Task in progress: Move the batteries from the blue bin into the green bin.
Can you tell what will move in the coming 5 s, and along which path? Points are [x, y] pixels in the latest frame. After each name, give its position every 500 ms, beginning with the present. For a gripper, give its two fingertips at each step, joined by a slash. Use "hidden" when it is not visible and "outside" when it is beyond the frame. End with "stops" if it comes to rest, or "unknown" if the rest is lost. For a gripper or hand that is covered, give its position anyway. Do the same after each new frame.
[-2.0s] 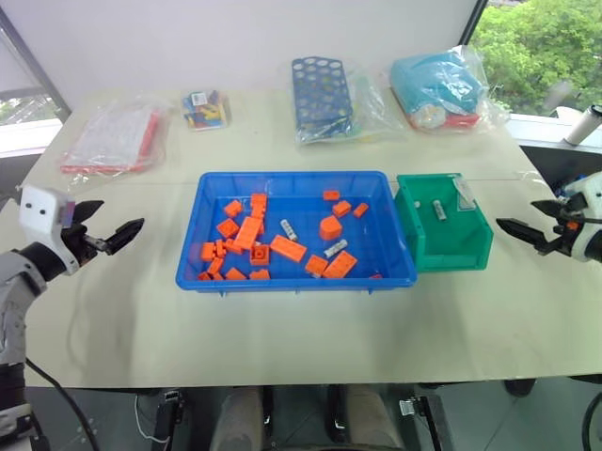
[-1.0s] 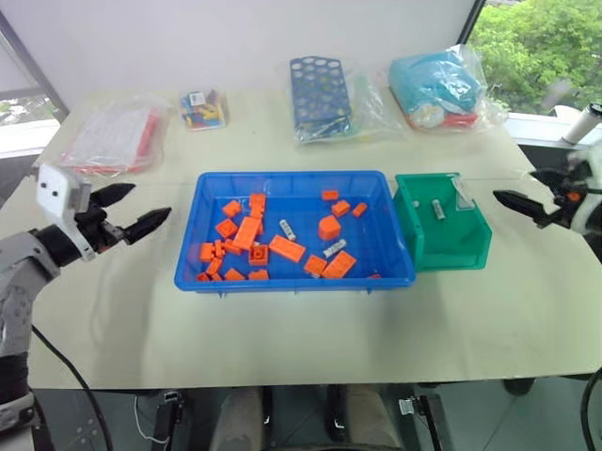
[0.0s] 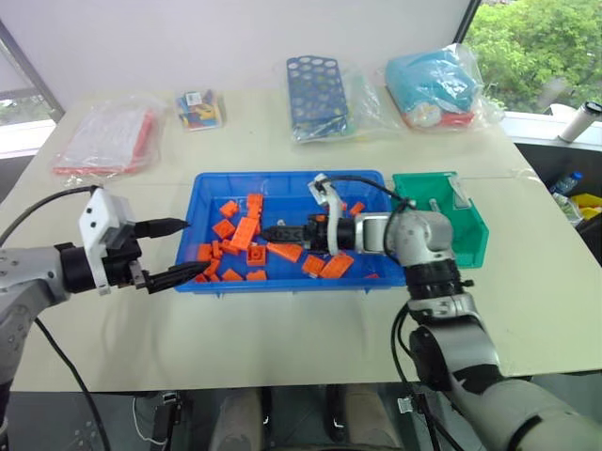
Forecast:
long orange brick: [245, 233] [245, 233] [238, 235] [226, 244] [233, 244] [234, 245] [235, 246] [233, 248] [234, 248] [231, 250] [228, 251]
long orange brick: [285, 249] [276, 245] [270, 249] hidden hidden hidden [273, 250] stops
left gripper: [189, 224]/[211, 263] [183, 220]/[207, 256] [184, 213]/[208, 249] [185, 214]/[209, 250] [187, 215]/[211, 251] [188, 213]/[212, 249] [190, 210]/[213, 248] [191, 209]/[214, 247] [192, 206]/[214, 244] stops
right gripper: [262, 231]/[261, 235] [236, 222]/[235, 225] [239, 232]/[237, 235] [227, 244]/[223, 251] [232, 252]/[221, 272] [239, 243]/[231, 257] [246, 235]/[241, 242] [239, 239]/[236, 244] [248, 225]/[244, 231] [250, 222]/[242, 233] [252, 219]/[239, 236]

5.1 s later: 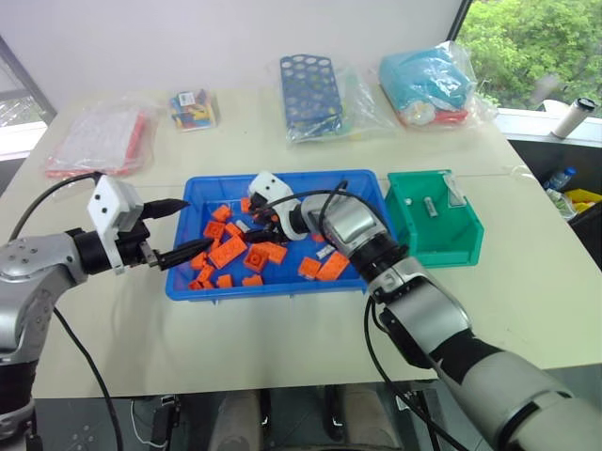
grey battery: [244, 227] [263, 213] [356, 147] [411, 189] [438, 222] [450, 237] [450, 237] [450, 237] hidden hidden hidden
grey battery: hidden hidden [286, 232] [288, 232] [287, 232] [309, 232] [366, 230] [424, 229] hidden hidden hidden
long orange brick: [228, 252] [231, 255] [238, 256] stops
chunky orange block: [322, 230] hidden [328, 229] [330, 229] [329, 229] [329, 229] [332, 230] stops
left gripper: [190, 203]/[214, 241] [195, 204]/[219, 242] [216, 206]/[238, 245] [219, 202]/[241, 242] [219, 201]/[241, 242] [219, 199]/[240, 238] [226, 195]/[247, 234] [234, 191]/[253, 229] [234, 194]/[255, 232] [230, 199]/[253, 238] [231, 198]/[254, 238]
right gripper: [252, 218]/[239, 237] [271, 213]/[269, 219] [362, 152]/[360, 156] [359, 185]/[353, 195] [312, 206]/[301, 224] [313, 212]/[300, 231] [372, 204]/[353, 218] [431, 196]/[405, 205] [402, 199]/[383, 212] [340, 222]/[329, 246] [338, 226]/[329, 250]

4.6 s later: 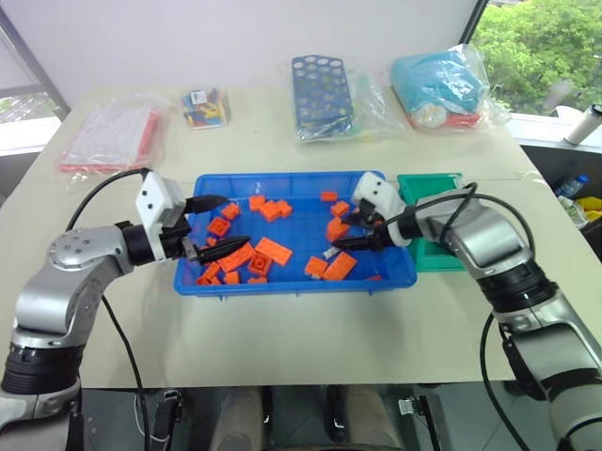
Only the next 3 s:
grey battery: [335, 250] [334, 250] [332, 248] [331, 230] [381, 172] [403, 198] [424, 225]
left gripper: [229, 199]/[251, 238] [232, 198]/[254, 238] [238, 204]/[259, 245] [244, 214]/[263, 256] [241, 211]/[259, 254] [234, 203]/[252, 244] [228, 194]/[245, 235]
right gripper: [340, 220]/[331, 243] [338, 228]/[329, 252] [336, 236]/[329, 255] [339, 227]/[335, 236] [394, 174]/[387, 182] [439, 188]/[426, 206] [483, 203]/[466, 230]

